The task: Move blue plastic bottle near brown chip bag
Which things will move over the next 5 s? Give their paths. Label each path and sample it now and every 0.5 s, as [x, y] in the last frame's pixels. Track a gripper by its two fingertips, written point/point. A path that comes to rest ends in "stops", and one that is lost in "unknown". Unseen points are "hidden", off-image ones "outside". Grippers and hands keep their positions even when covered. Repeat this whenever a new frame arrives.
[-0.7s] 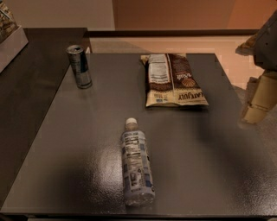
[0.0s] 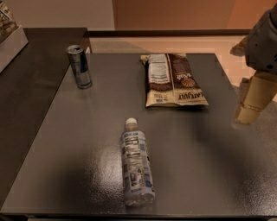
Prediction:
robot gripper: [239, 126]/[231, 53] [216, 135]/[221, 62] [196, 142]/[212, 68] [170, 148]/[207, 77] [149, 156]/[212, 87] [134, 162]/[221, 92] [130, 160]/[227, 89] [118, 163]/[204, 117] [108, 169]/[196, 134] [100, 174]/[190, 147] [109, 176]/[182, 156]

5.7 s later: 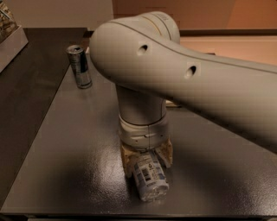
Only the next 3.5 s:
blue-labelled plastic bottle: [144, 162] [161, 145] [177, 128] [188, 119] [196, 115] [197, 120] [198, 124] [199, 127]
robot gripper: [129, 177]/[168, 167] [145, 159]/[182, 152] [161, 142]/[196, 137] [172, 132]/[205, 129] [182, 126]/[214, 123] [175, 122]/[224, 121] [169, 118]/[234, 119] [164, 115]/[240, 118]

